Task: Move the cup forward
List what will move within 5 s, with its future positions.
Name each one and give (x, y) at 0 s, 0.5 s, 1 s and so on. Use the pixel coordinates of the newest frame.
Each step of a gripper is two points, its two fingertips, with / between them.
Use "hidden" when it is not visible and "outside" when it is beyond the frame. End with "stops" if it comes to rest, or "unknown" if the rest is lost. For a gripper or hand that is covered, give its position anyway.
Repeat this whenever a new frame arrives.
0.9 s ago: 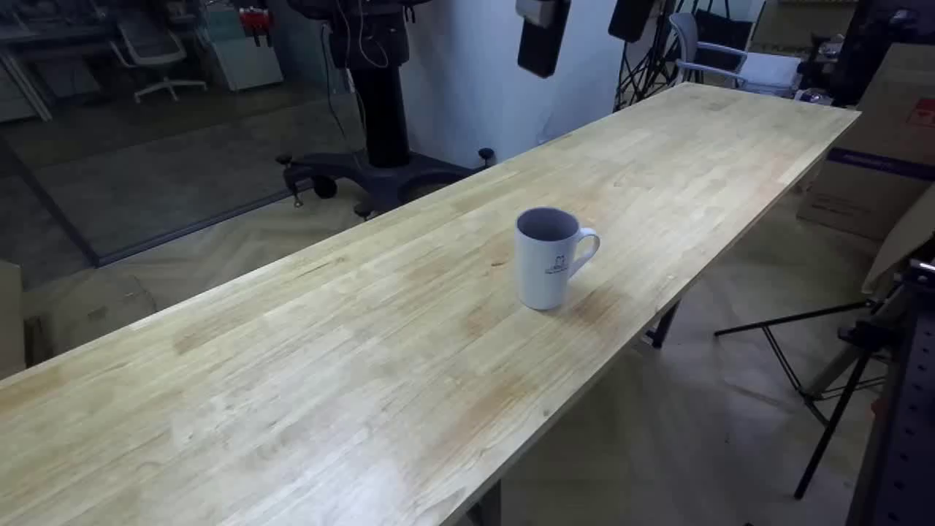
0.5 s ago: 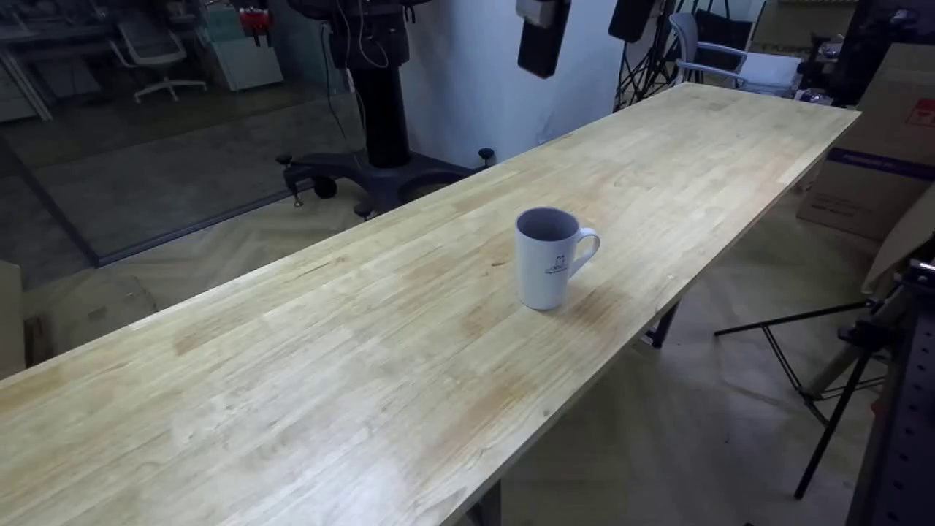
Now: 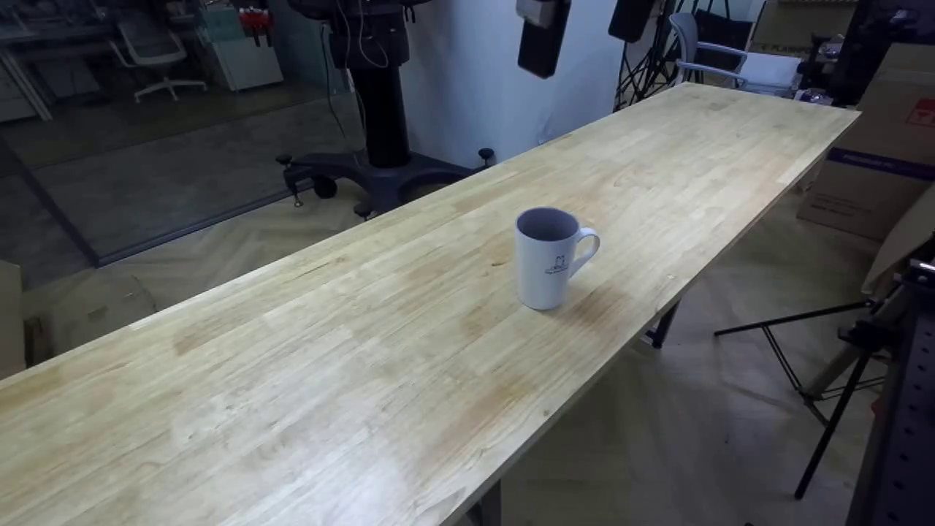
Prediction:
gripper: (618, 32)/(536, 62) (605, 46)/(538, 65) (621, 92)/(577, 106) (580, 113)/(537, 144) (577, 124)/(532, 155) (562, 182)/(517, 213) (551, 212)/(512, 244) (550, 237)/(516, 272) (538, 253)/(520, 272) (527, 257)/(523, 261) (526, 256)/(523, 260)

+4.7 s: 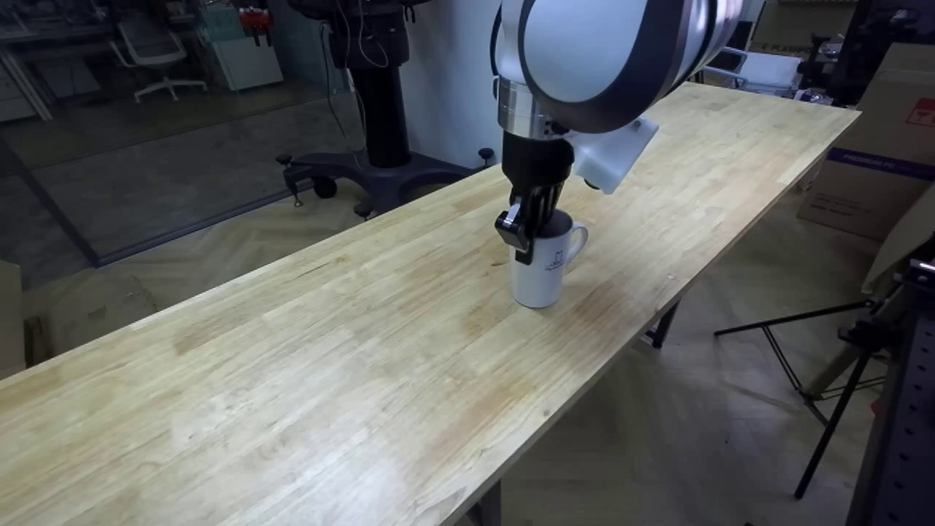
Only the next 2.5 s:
white mug: (542, 257) (542, 236) (541, 217) (535, 210) (529, 204) (526, 200)
gripper: (527, 257)/(523, 261) (525, 252)/(521, 256) (525, 203)/(520, 205) (533, 190)/(528, 191) (510, 190)/(505, 191) (503, 191)/(498, 192)

